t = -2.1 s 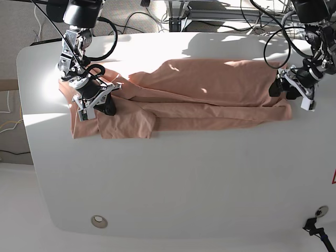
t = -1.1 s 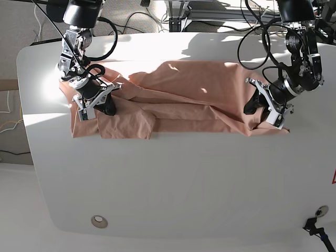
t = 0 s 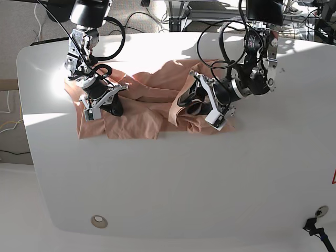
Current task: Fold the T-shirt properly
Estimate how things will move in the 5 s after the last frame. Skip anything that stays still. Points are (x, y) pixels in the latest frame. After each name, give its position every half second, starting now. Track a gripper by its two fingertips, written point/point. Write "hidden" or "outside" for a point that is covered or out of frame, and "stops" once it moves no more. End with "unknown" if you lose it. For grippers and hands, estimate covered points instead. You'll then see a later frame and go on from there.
robot's left gripper: (186, 113)/(178, 106) (165, 101)/(158, 90) (222, 121)/(213, 113) (183, 92)/(176, 83) (212, 117)/(204, 109) (227, 116)/(218, 110) (216, 132)/(207, 125) (165, 127)/(157, 117) (218, 132)/(207, 122) (225, 141)/(209, 132) (202, 140)/(188, 128)
robot's right gripper: (119, 115)/(119, 115) (122, 115)/(122, 115) (126, 114)/(126, 114) stops

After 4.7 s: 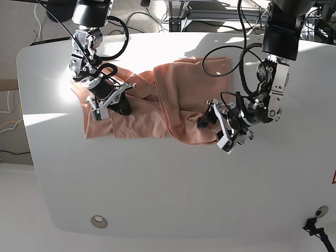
pink T-shirt: (154, 101) (154, 101) (153, 101) (153, 101) (154, 100) (155, 99) (157, 99) (160, 100) (169, 103) (181, 105) (202, 103)
robot's left gripper: (215, 140)/(200, 129) (186, 140)/(172, 128) (158, 151)/(145, 135) (208, 140)/(192, 127) (201, 114)/(197, 111) (207, 107)/(204, 105) (214, 107)/(210, 104) stops
robot's right gripper: (127, 114)/(126, 114) (127, 114)/(126, 114) (127, 114)/(126, 114) (127, 114)/(126, 114) (126, 114)/(126, 114) (95, 125)/(74, 124) (82, 103)/(67, 98) (118, 110)/(102, 109) (124, 109)/(122, 109) (178, 113)/(176, 114) (211, 107)/(209, 108)

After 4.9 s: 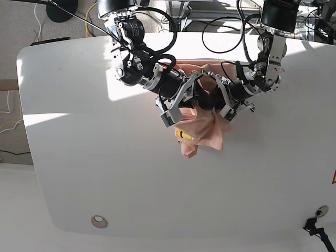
pink T-shirt: (200, 103) (211, 102) (227, 102) (234, 99) (235, 97) (227, 98) (192, 105) (191, 105) (185, 108) (178, 110) (177, 110)
robot's left gripper: (214, 109)/(211, 106) (244, 128)/(225, 115) (293, 133)/(272, 124) (284, 137)/(263, 127) (254, 94)/(239, 86) (250, 102)/(237, 93) (213, 125)/(203, 113) (234, 122)/(221, 109) (217, 108)/(205, 97) (244, 124)/(231, 114) (275, 119)/(264, 116)
robot's right gripper: (210, 108)/(209, 109) (211, 109)/(209, 110) (257, 102)/(239, 118) (214, 129)/(196, 141) (229, 133)/(216, 140) (213, 123)/(213, 123) (173, 102)/(173, 102) (170, 132)/(170, 132) (170, 112)/(170, 112) (160, 122)/(160, 122) (131, 116)/(130, 116)

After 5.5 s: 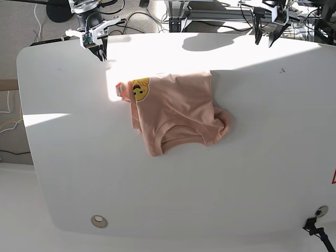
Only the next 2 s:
robot's left gripper: (269, 46)/(258, 44) outside (254, 6)/(245, 5) (250, 16)/(242, 15) (246, 15)/(238, 14)
robot's right gripper: (103, 62)/(103, 62) (107, 10)/(106, 10) outside outside (126, 2)/(126, 2)

